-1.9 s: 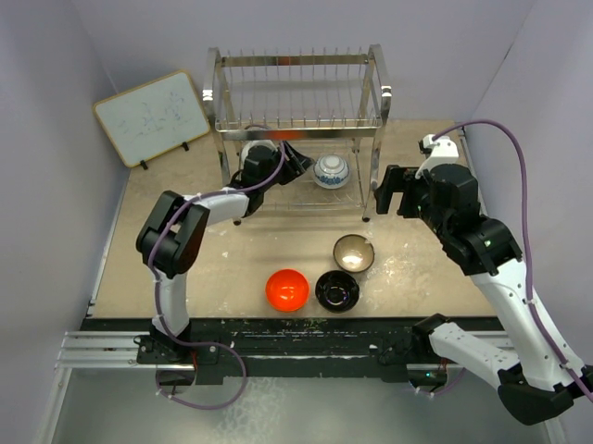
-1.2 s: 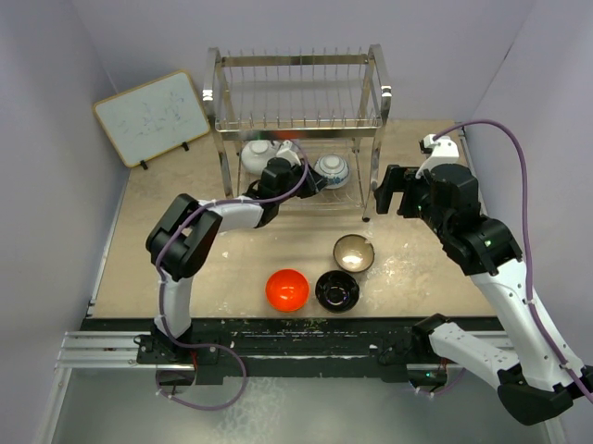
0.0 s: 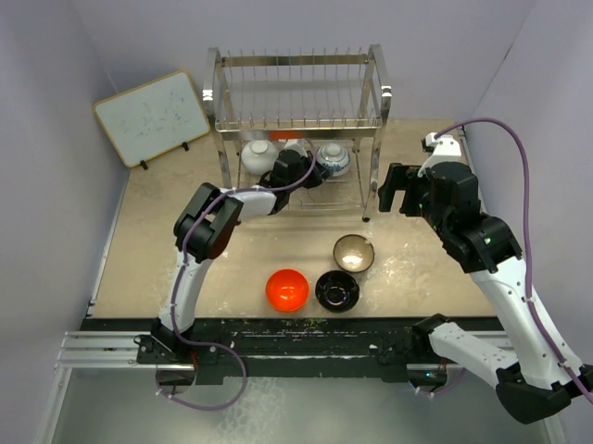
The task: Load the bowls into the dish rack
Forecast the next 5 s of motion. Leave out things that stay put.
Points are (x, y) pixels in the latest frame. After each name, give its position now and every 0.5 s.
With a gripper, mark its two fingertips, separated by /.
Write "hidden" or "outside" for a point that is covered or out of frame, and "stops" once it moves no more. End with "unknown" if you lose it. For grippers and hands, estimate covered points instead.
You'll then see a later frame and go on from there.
robot's left gripper: (330, 172)/(330, 172) (335, 166)/(335, 166) (324, 171)/(324, 171) (311, 162)/(311, 162) (315, 152)/(315, 152) (316, 154)/(316, 154) (309, 166)/(310, 165) (314, 171)/(316, 171) (310, 203)/(318, 202) (290, 224)/(317, 230) (291, 285)/(320, 302)
robot's right gripper: (382, 189)/(419, 189) (384, 188)/(422, 189) (385, 188)/(422, 189) (383, 187)/(421, 188) (382, 188)/(419, 189) (382, 188)/(419, 189) (381, 190)/(417, 190) (382, 190)/(418, 191) (381, 192)/(417, 192) (383, 198)/(419, 199) (384, 200)/(419, 201)

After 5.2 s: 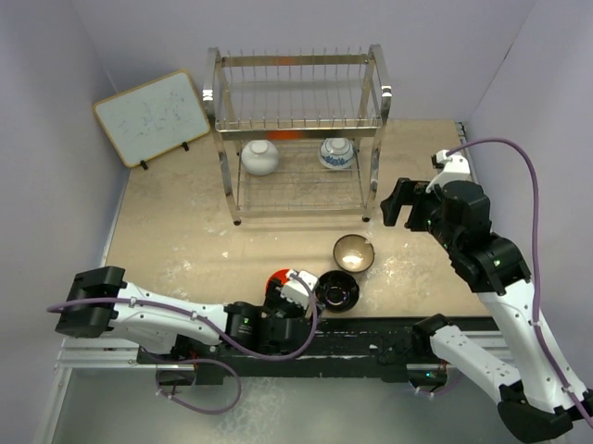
orange bowl: (287, 290) (287, 290) (287, 289) (286, 289) (284, 275) (290, 243) (314, 201) (327, 188) (336, 175) (343, 173) (340, 170)
robot's left gripper: (289, 295)/(317, 310) (281, 296)/(301, 309) (285, 292)/(305, 307) (289, 292)/(304, 304) (299, 292)/(300, 293) (305, 235)/(306, 236) (328, 196)/(328, 196) (335, 180)/(335, 180) (341, 162)/(342, 162) (347, 163)/(347, 163) (343, 160)/(343, 160)

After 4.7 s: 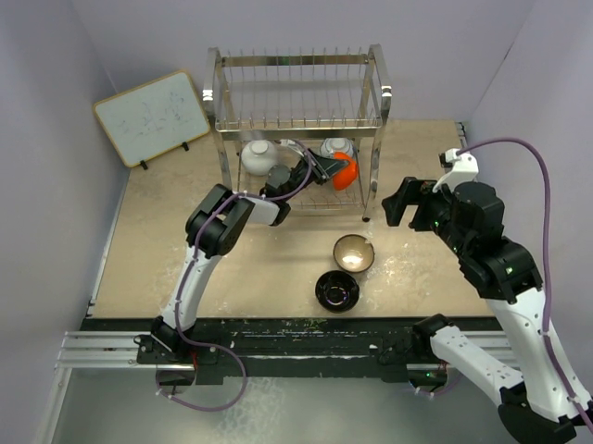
orange bowl: (344, 171) (337, 169) (330, 171) (322, 175) (314, 179) (309, 182) (309, 183) (309, 181) (308, 180) (304, 167) (301, 159)
robot's left gripper: (346, 162)/(346, 161) (336, 159)/(337, 158) (324, 163)/(327, 158) (311, 163)/(316, 156) (300, 169)/(311, 157) (287, 175)/(306, 160) (285, 173)/(309, 162) (306, 192)/(312, 191) (313, 187)/(315, 186) (308, 177)/(309, 177) (303, 168)/(306, 168)

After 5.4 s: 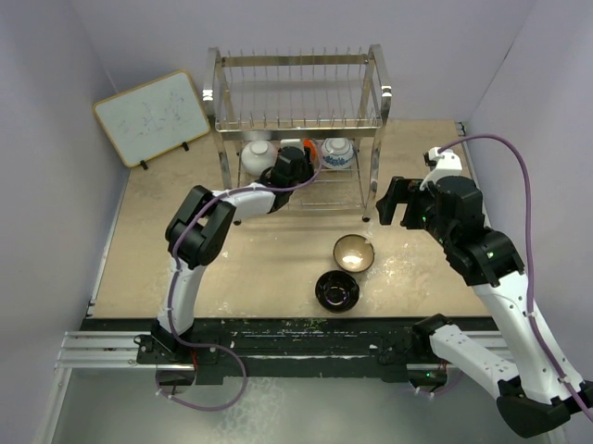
black bowl with beige outside: (337, 290) (337, 290) (337, 290) (337, 290) (337, 290) (335, 289) (333, 288) (322, 278) (311, 244) (315, 211) (322, 198)
robot's left gripper: (299, 165)/(311, 165) (289, 173)/(313, 175) (299, 210)/(326, 224) (330, 275)/(350, 303) (351, 295)/(369, 323) (350, 288)/(362, 303) (348, 299)/(352, 303) (342, 299)/(343, 301) (329, 240)/(331, 241) (328, 202)/(329, 202) (331, 177)/(332, 177)
robot's right gripper: (380, 202)/(415, 202) (381, 202)/(416, 202) (383, 204)/(418, 204) (391, 204)/(427, 205) (396, 205)/(432, 207) (396, 206)/(432, 207) (397, 205)/(434, 207) (398, 206)/(436, 208) (396, 204)/(433, 206) (393, 200)/(430, 202) (391, 196)/(428, 198)

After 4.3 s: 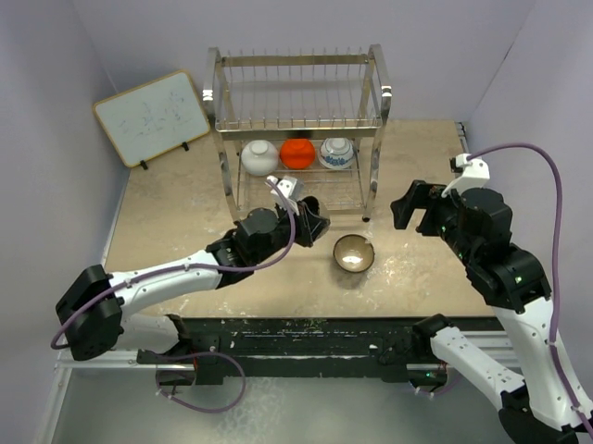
black bowl with beige outside: (312, 216) (319, 203) (326, 190) (333, 176) (334, 172) (333, 171) (340, 176) (344, 180) stops
robot's left gripper: (326, 218)/(327, 218) (330, 192)/(331, 192) (335, 169)/(336, 169) (338, 164)/(338, 164) (337, 159)/(338, 158) (330, 162)/(330, 161) (311, 166)/(313, 161) (309, 165)/(316, 161) (312, 194)/(322, 193) (330, 203)/(345, 213) (331, 193)/(350, 211)

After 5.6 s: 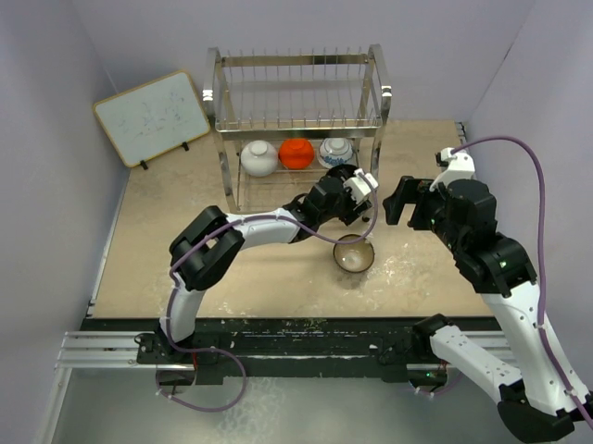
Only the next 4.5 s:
black bowl with beige outside: (344, 180) (344, 182) (332, 173) (316, 183) (314, 180) (315, 176) (320, 171) (323, 167) (320, 172) (315, 177)
robot's left gripper: (346, 188)/(360, 206) (354, 199)/(357, 204) (344, 185)/(344, 185) (332, 184)/(332, 184) (315, 179)/(315, 179) (313, 168)/(313, 168) (317, 161)/(317, 161) (319, 163)/(319, 163) (312, 165)/(312, 165) (301, 168)/(301, 167)

